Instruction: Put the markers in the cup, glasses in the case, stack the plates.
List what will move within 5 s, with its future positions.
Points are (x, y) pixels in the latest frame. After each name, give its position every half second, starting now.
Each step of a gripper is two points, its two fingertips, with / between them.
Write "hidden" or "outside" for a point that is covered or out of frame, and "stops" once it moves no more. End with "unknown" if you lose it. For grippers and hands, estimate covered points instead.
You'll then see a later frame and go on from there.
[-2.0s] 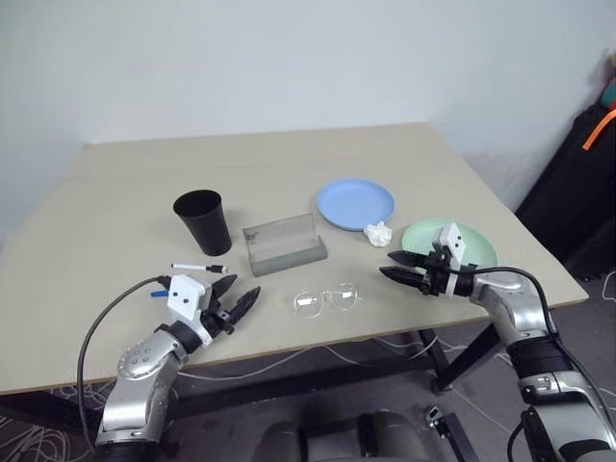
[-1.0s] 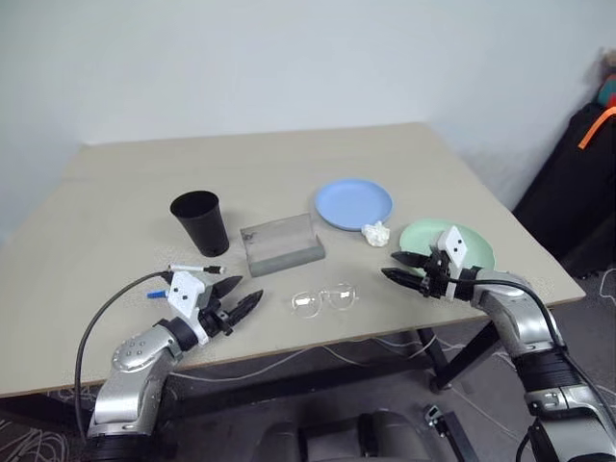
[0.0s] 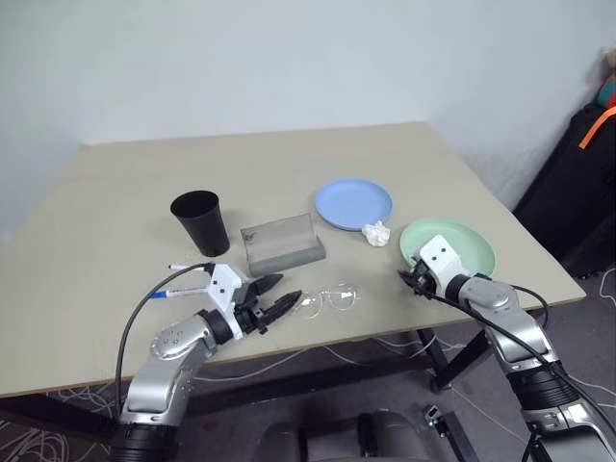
green plate: (449, 251) (449, 251) (451, 250) (422, 193) (372, 182) (357, 205) stops
right gripper: (413, 258)/(398, 271) (420, 261)/(401, 277) (428, 265)/(416, 278) (412, 218)/(404, 228) (372, 202)/(364, 214) (364, 183)/(353, 207) (404, 216)/(390, 224) (397, 214)/(380, 231) (392, 208)/(372, 225) (387, 202)/(365, 219) (389, 207)/(372, 219)

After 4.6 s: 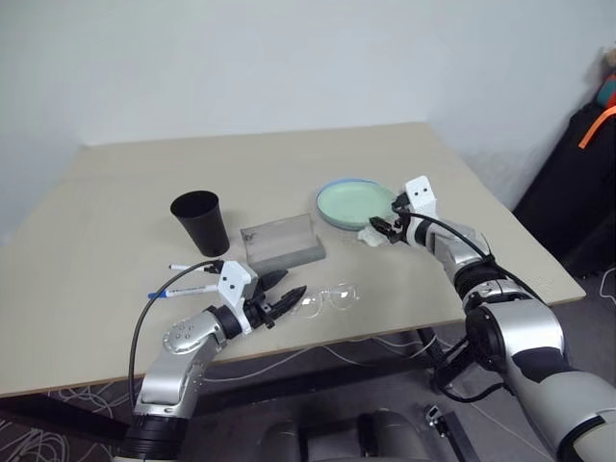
crumpled white tissue: (372, 235) (371, 229) (370, 224) (365, 209) (358, 200) stops
left gripper: (288, 270)/(307, 286) (288, 270)/(307, 286) (288, 270)/(307, 286) (289, 269)/(308, 285) (287, 270)/(307, 286) (286, 267)/(303, 287) (305, 258)/(311, 291) (330, 276)/(329, 306) (330, 287)/(328, 308) (328, 291)/(328, 300) (324, 272)/(324, 278)
right gripper: (392, 203)/(370, 218) (388, 208)/(372, 219) (384, 212)/(375, 219) (379, 203)/(372, 209) (382, 191)/(368, 203) (384, 199)/(366, 213) (380, 230)/(367, 245) (381, 248)/(369, 263) (378, 256)/(367, 272) (375, 256)/(364, 271) (373, 251)/(362, 266)

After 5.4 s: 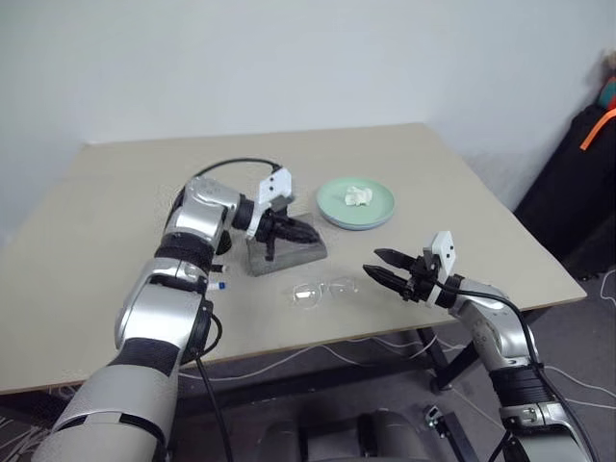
clear glasses: (324, 291) (324, 291) (324, 291) (324, 291) (322, 292) (322, 292) (322, 292) (323, 291) (326, 286) (324, 262) (299, 231)
left gripper: (319, 235)/(318, 241) (328, 269)/(326, 292) (325, 279)/(324, 295) (324, 281)/(324, 286) (322, 278)/(322, 285) (324, 273)/(324, 285) (325, 275)/(324, 290) (330, 280)/(328, 291) (328, 276)/(327, 281) (325, 253)/(324, 258) (300, 223)/(298, 228)

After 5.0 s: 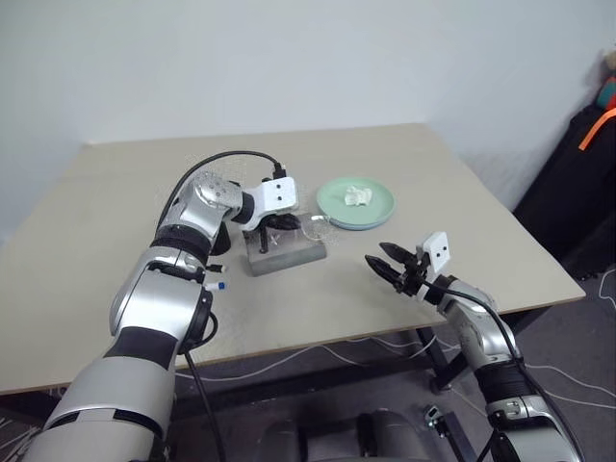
clear glasses: (299, 231) (288, 239) (288, 247) (289, 252) (290, 254) (290, 254) (290, 254) (290, 254) hidden hidden hidden
gray glasses case: (284, 245) (284, 245) (285, 247) (287, 249) (288, 250) (288, 248) (289, 247) (289, 250) (291, 259) stops
left gripper: (300, 223)/(298, 228) (289, 228)/(287, 234) (290, 240)/(288, 245) (288, 249)/(287, 255) (286, 243)/(286, 249) (281, 221)/(281, 226) (278, 212)/(279, 217) (275, 223)/(276, 228) (270, 245)/(269, 251) (241, 254)/(237, 262) (212, 263)/(209, 283)
right gripper: (379, 244)/(365, 255) (376, 246)/(363, 258) (375, 246)/(362, 258) (374, 246)/(361, 259) (372, 247)/(359, 259) (372, 247)/(358, 260) (372, 248)/(358, 260) (372, 249)/(358, 262) (368, 251)/(354, 263) (362, 252)/(349, 266) (358, 252)/(346, 265)

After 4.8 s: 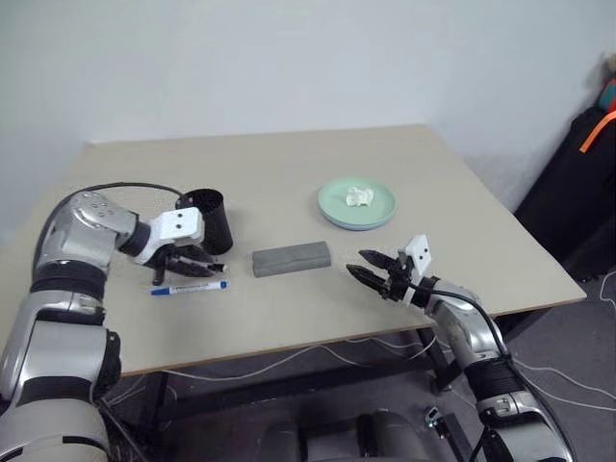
blue-capped marker: (188, 290) (188, 290) (188, 290) (188, 296) (223, 230) (213, 163) (195, 173) (213, 219) stops
left gripper: (216, 259)/(213, 274) (207, 270)/(205, 296) (202, 275)/(200, 307) (200, 290)/(200, 298) (229, 222)/(232, 229) (211, 150)/(219, 155) (192, 162)/(200, 165) (182, 168)/(216, 179) (200, 209)/(217, 231) (213, 242)/(216, 273) (218, 254)/(218, 282)

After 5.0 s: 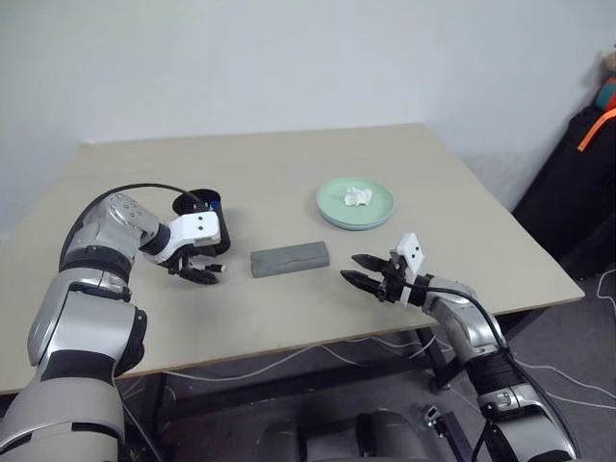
black-capped marker: (198, 268) (198, 268) (197, 269) (196, 270) (195, 273) (193, 275) (192, 276) (192, 276) (191, 292) (237, 262) (203, 163)
left gripper: (218, 254)/(218, 282) (217, 266)/(216, 292) (216, 268)/(215, 288) (215, 269)/(214, 285) (218, 277)/(217, 284) (225, 268)/(224, 275) (217, 264)/(213, 286) (211, 271)/(207, 298) (211, 286)/(209, 294) (250, 251)/(252, 258) (206, 147)/(213, 153)

